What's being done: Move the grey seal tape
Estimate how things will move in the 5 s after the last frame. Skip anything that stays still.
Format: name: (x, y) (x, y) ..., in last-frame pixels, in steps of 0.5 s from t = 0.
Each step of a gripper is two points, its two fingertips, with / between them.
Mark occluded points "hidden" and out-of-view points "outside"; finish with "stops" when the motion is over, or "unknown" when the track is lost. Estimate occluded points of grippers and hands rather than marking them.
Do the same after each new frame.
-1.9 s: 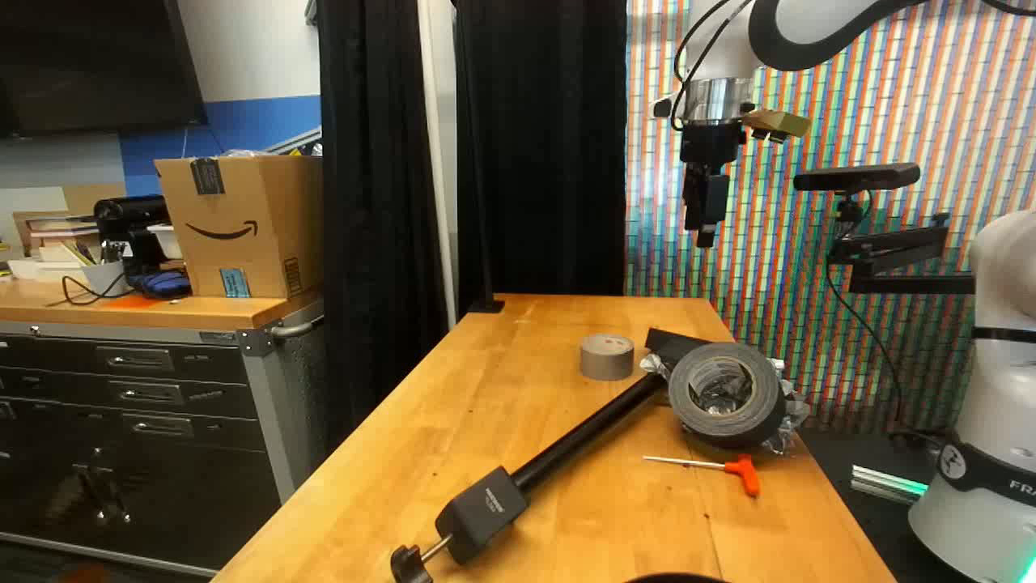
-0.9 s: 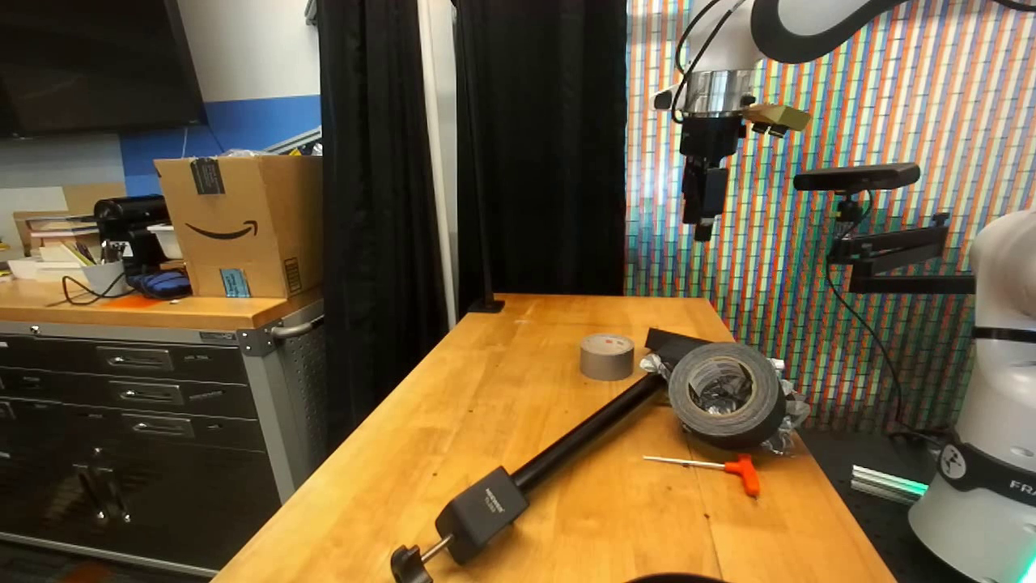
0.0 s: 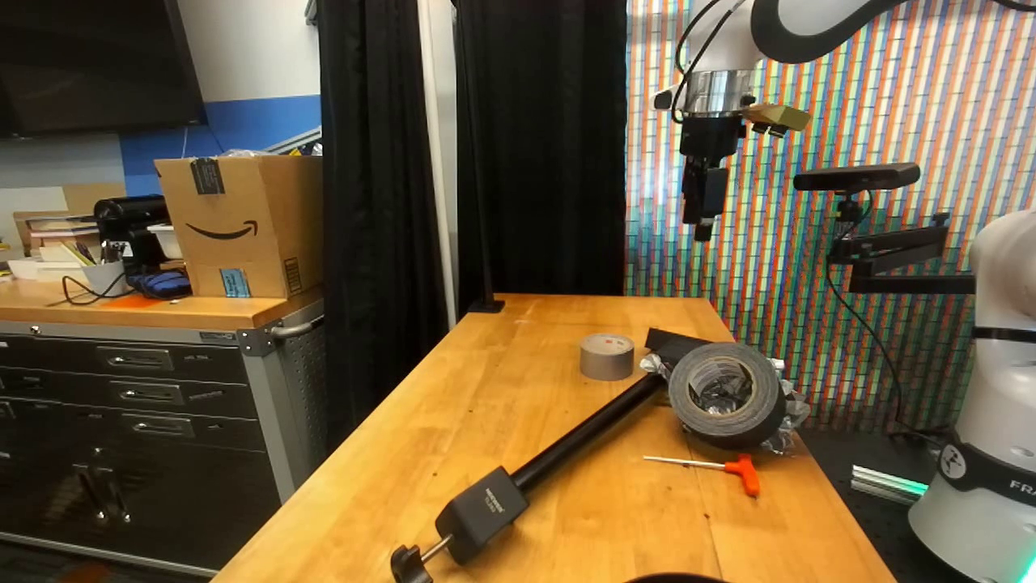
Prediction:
gripper: (689, 223)/(701, 240) (689, 223)/(701, 240) (689, 223)/(701, 240) (689, 223)/(701, 240) (678, 222)/(692, 240) (635, 227)/(649, 246) (605, 280)/(617, 301) (603, 328)/(613, 350) (606, 344)/(615, 365) (608, 362)/(612, 373) (608, 366)/(610, 370)

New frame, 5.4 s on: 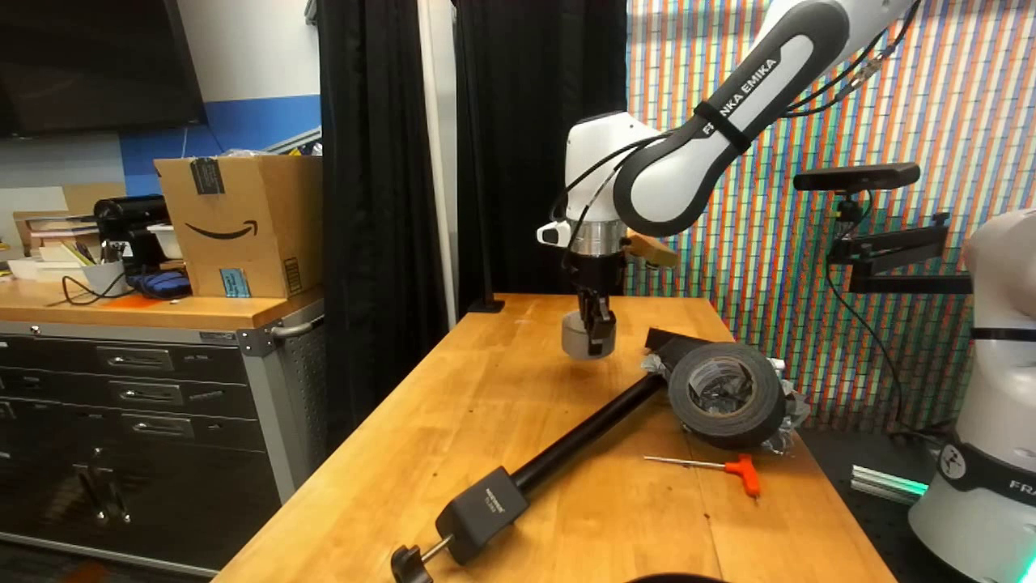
grey tape roll: (588, 335) (557, 315) (576, 314) (599, 314) (650, 330) (695, 372) (726, 412) (700, 441) (679, 459) (667, 473) (655, 487)
gripper: (592, 349)/(595, 353) (565, 332)/(569, 336) (563, 347)/(569, 353) (615, 336)/(623, 342) (670, 344)/(679, 350) (717, 392)/(729, 399) (761, 436)/(776, 443) (731, 460)/(745, 466) (704, 496)/(717, 502) (676, 504)/(691, 511) (670, 501)/(704, 518)

